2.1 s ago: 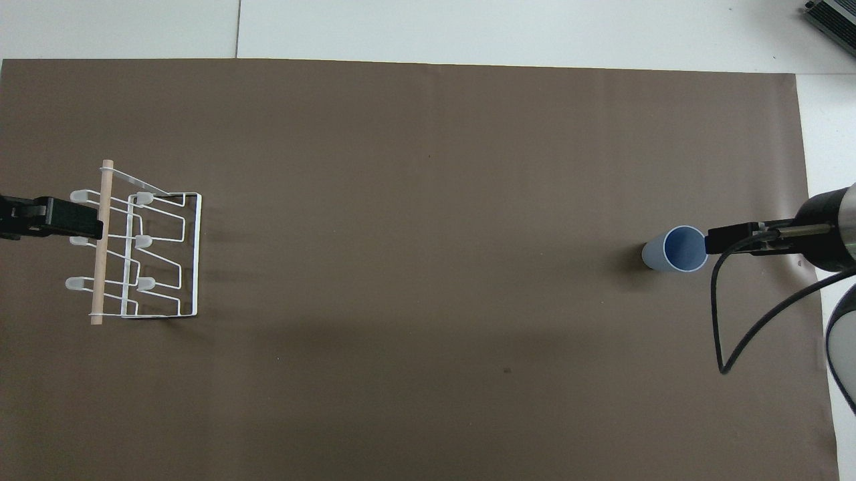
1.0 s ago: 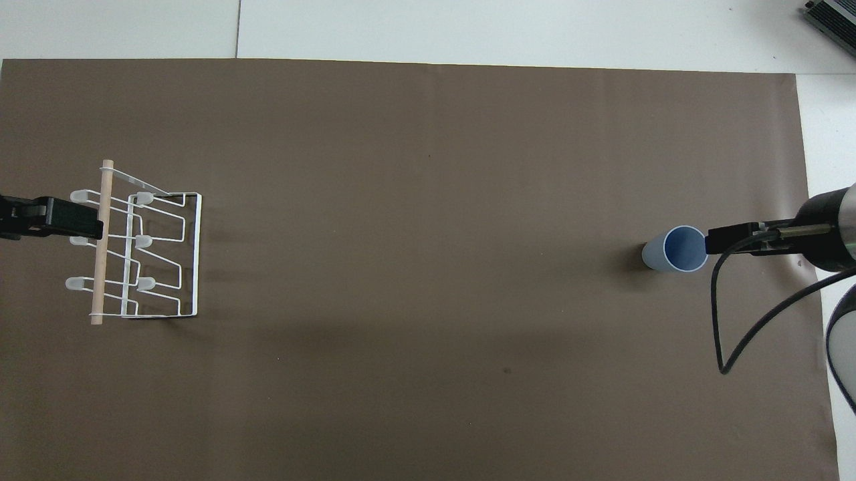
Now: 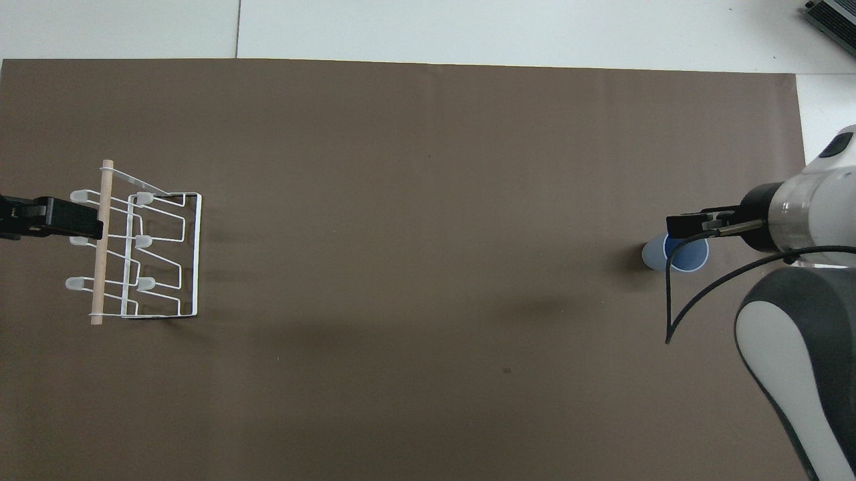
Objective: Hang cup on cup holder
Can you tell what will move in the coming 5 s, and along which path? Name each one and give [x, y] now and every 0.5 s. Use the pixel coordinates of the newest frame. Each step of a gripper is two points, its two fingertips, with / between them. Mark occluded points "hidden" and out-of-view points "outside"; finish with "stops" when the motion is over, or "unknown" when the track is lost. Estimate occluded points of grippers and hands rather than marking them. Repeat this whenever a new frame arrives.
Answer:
light blue cup: [675, 250] [675, 250] [675, 250] [675, 250] [673, 250] [681, 244] [621, 242] [522, 237] [420, 261] [341, 288] [295, 300]
robot's left gripper: [88, 227]/[8, 228] [88, 227]/[8, 228] [88, 227]/[8, 228] [88, 227]/[8, 228] [88, 227]/[8, 228] [88, 227]/[8, 228] [88, 227]/[8, 228] [88, 227]/[8, 228] [88, 227]/[8, 228] [88, 227]/[8, 228] [103, 241]/[24, 254]
robot's right gripper: [735, 214]/[672, 223] [700, 229]/[646, 236] [672, 238]/[625, 244] [663, 252]/[626, 256] [649, 253]/[646, 253] [659, 245]/[656, 246] [589, 225]/[587, 225] [498, 234]/[495, 234] [407, 268]/[404, 268] [314, 287]/[311, 286] [245, 303]/[241, 302]

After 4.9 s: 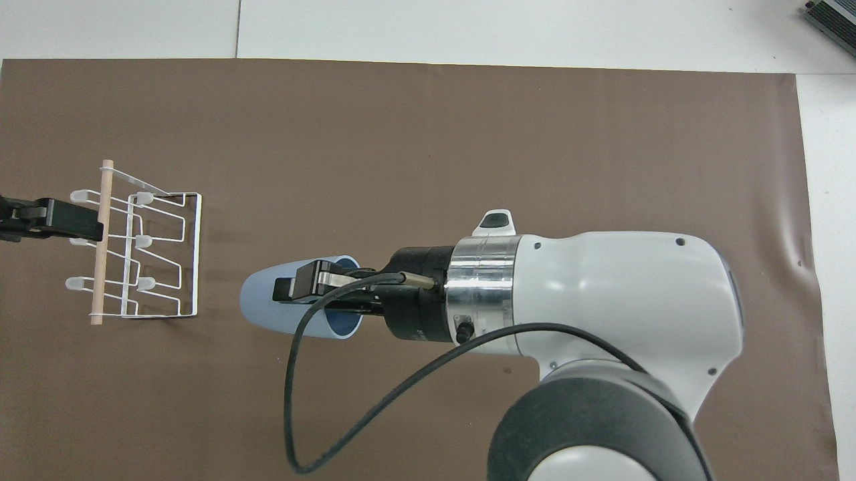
light blue cup: [301, 298] [274, 307] [269, 302] [276, 294] [278, 274] [274, 248] [271, 239] [269, 239] [269, 239] [268, 240] [253, 245]
robot's left gripper: [93, 239]/[13, 245] [114, 245]/[57, 295] [136, 238]/[104, 321] [151, 225]/[138, 313] [223, 231]/[211, 319] [233, 218]/[230, 302] [232, 200]/[239, 281] [234, 194]/[242, 274] [250, 201]/[256, 265] [251, 204]/[256, 264] [236, 207]/[240, 266]
robot's right gripper: [252, 301]/[249, 300] [242, 303]/[239, 302] [252, 292]/[249, 290] [260, 276]/[256, 275] [260, 265]/[256, 264] [255, 233]/[252, 232] [250, 229]/[247, 228] [250, 229]/[246, 228] [248, 231]/[245, 230] [248, 232]/[245, 231] [267, 238]/[230, 224]

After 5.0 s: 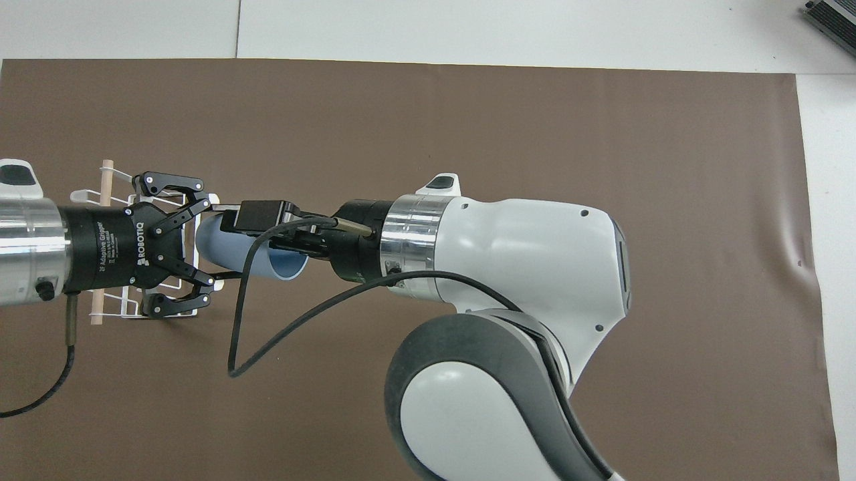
light blue cup: [251, 246] [202, 262] [194, 264] [129, 228] [101, 196] [101, 187] [121, 188] [136, 198] [166, 202] [169, 209] [168, 212]
robot's left gripper: [234, 208]/[237, 267] [184, 226]/[175, 280] [121, 207]/[103, 260] [59, 162]/[40, 214] [69, 157]/[41, 202] [79, 148]/[49, 189] [96, 152]/[66, 192] [112, 163]/[82, 202] [122, 165]/[84, 211] [131, 160]/[94, 209] [129, 144]/[88, 198]
robot's right gripper: [269, 238]/[229, 224] [328, 213]/[266, 221] [413, 225]/[355, 260] [564, 230]/[496, 262] [698, 257]/[623, 272] [736, 303]/[666, 303] [720, 320]/[655, 316] [747, 279]/[680, 272] [765, 226]/[697, 218] [770, 226]/[701, 217] [766, 236]/[698, 228]

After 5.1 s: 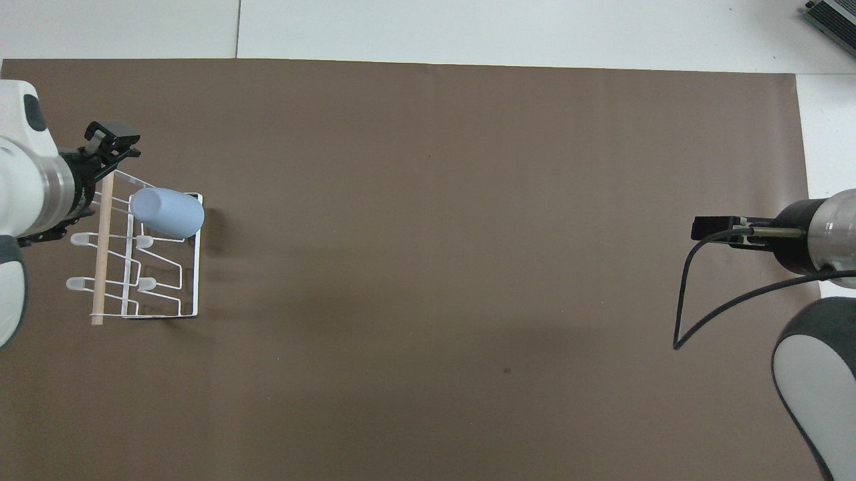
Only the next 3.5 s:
robot's left gripper: [123, 148]/[79, 203] [90, 199]/[24, 242] [48, 262]/outside [45, 272]/outside [79, 247]/outside [101, 240]/[21, 235] [80, 242]/outside [86, 241]/[6, 234]
robot's right gripper: [765, 238]/[696, 230] [762, 246]/[693, 240] [762, 246]/[693, 240] [762, 246]/[694, 240] [762, 247]/[694, 241] [760, 281]/[691, 276] stops

